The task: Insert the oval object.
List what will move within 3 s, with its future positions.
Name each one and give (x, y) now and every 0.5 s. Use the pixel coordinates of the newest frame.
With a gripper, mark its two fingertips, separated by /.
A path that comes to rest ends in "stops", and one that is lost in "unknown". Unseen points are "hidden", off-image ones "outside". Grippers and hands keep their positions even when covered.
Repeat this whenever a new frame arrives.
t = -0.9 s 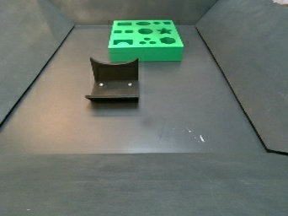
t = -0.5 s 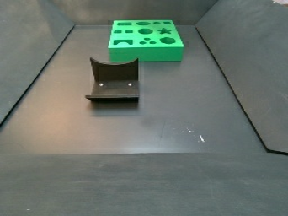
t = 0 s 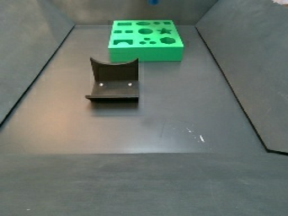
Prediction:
blue oval peg: (153, 1) (150, 5) (148, 8) (148, 10) (147, 11) (145, 12) (144, 12)
robot gripper: outside outside (150, 5)/(145, 3) (149, 6)/(147, 4) (147, 7)/(147, 5) (144, 9)/(146, 7) (142, 12)/(145, 9)

